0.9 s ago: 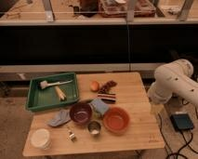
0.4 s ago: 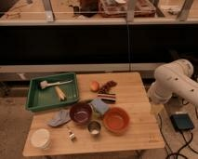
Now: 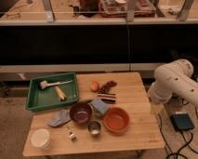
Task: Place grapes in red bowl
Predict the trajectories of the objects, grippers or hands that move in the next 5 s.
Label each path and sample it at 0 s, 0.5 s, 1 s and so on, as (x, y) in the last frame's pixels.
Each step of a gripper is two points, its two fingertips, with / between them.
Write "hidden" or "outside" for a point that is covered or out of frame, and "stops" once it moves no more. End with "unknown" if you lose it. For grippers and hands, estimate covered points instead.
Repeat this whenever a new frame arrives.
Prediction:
robot's right gripper: (153, 113)/(148, 95) (153, 113)/(148, 95) (153, 112)/(147, 94) (148, 99)/(135, 83) (134, 88)/(119, 77) (130, 88)/(117, 76) (127, 85)/(114, 74) (121, 81)/(108, 72) (118, 84)/(105, 76) (116, 86)/(104, 79) (113, 88)/(102, 83)

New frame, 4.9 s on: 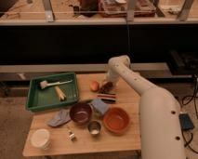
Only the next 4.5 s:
bunch of dark red grapes: (107, 87) (106, 87) (106, 87) (110, 84) (112, 83) (112, 86) (114, 101) (117, 121) (118, 124) (114, 120)
robot's right gripper: (114, 88)/(102, 82) (107, 88)/(103, 86) (106, 89)/(105, 88) (109, 83)/(108, 82) (111, 81)/(110, 80) (110, 83)/(109, 83) (113, 98)/(112, 97) (121, 120)/(111, 115) (128, 125)/(108, 112) (124, 112)/(107, 101)

